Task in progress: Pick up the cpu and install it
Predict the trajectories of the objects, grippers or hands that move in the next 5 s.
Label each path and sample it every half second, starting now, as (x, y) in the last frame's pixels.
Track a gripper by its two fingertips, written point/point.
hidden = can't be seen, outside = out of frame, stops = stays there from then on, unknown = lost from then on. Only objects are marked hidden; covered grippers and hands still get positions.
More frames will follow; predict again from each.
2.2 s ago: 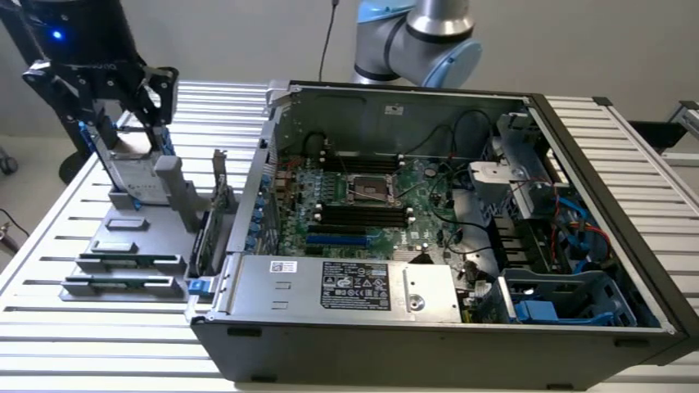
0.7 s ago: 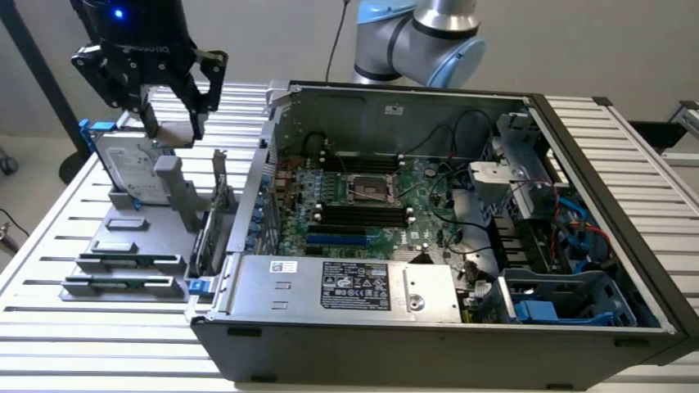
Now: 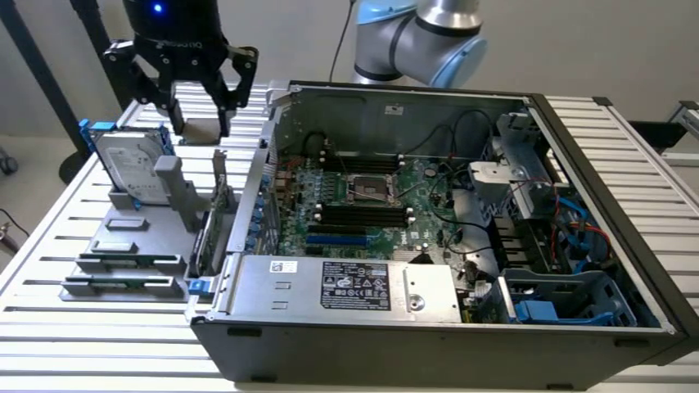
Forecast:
square silver CPU: (201, 131) (221, 131) (241, 131) (261, 130) (282, 130) (304, 130) (313, 129) (322, 128) (331, 128) (341, 127) (352, 127)
gripper: (227, 134)/(188, 133) (247, 134)/(207, 133) (266, 134)/(227, 133) (285, 133)/(247, 132) (304, 133)/(266, 132) (324, 134)/(288, 133) (333, 133)/(298, 132) (340, 132)/(307, 131) (348, 131)/(316, 130) (357, 131)/(327, 130) (367, 131)/(338, 130)

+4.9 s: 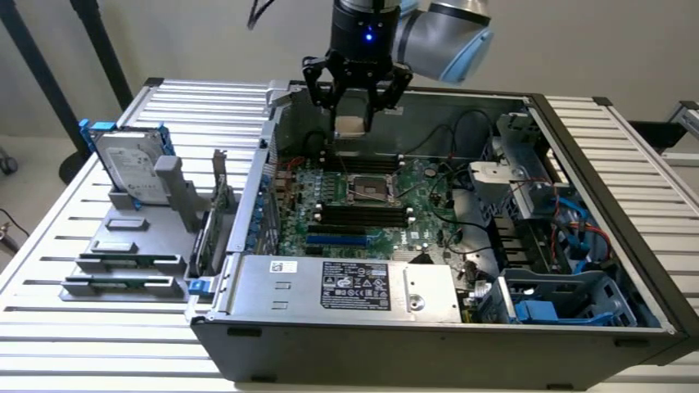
square silver CPU: (349, 127) (361, 129) (369, 132) (371, 134) stops
gripper: (365, 131)/(335, 130) (376, 133)/(348, 132) (384, 136)/(355, 135) (384, 139)/(356, 137) stops

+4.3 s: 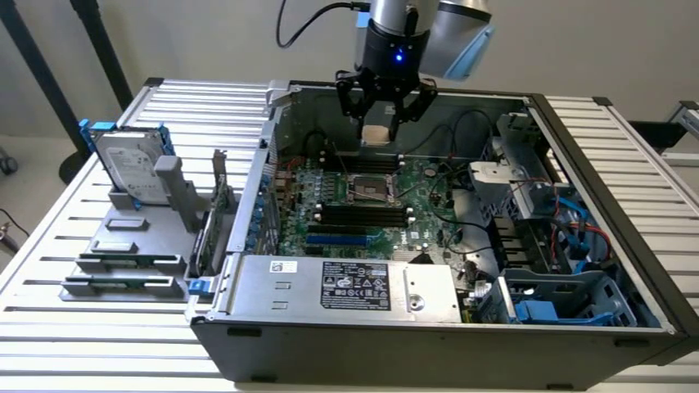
gripper: (389, 140)/(361, 138) (389, 140)/(361, 137) (390, 142)/(362, 137) (390, 143)/(363, 137) (391, 144)/(364, 137) (391, 146)/(365, 137) (391, 148)/(366, 138) (392, 151)/(368, 139) (391, 153)/(369, 141) stops

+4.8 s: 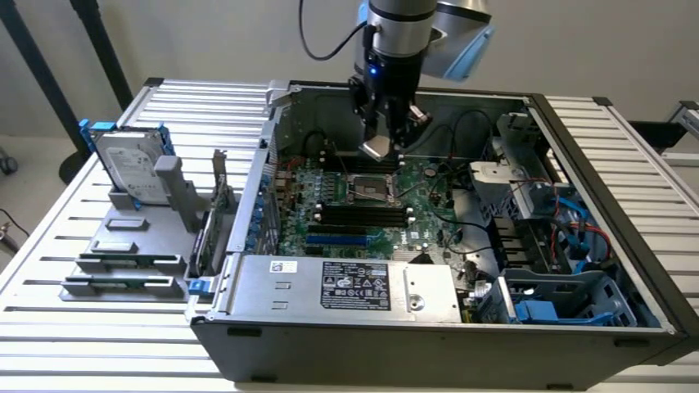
square silver CPU: (377, 147) (377, 149) (377, 151) (378, 153) (378, 154) (378, 156) (378, 157) (379, 159) (376, 164) (374, 168) (372, 173)
gripper: (391, 157)/(371, 143) (391, 160)/(373, 144) (391, 162)/(374, 146) (390, 165)/(376, 148) (390, 167)/(378, 149) (389, 169)/(379, 150) (389, 170)/(381, 152) (388, 172)/(383, 153) (388, 176)/(383, 157) (387, 184)/(384, 164) (380, 189)/(376, 170)

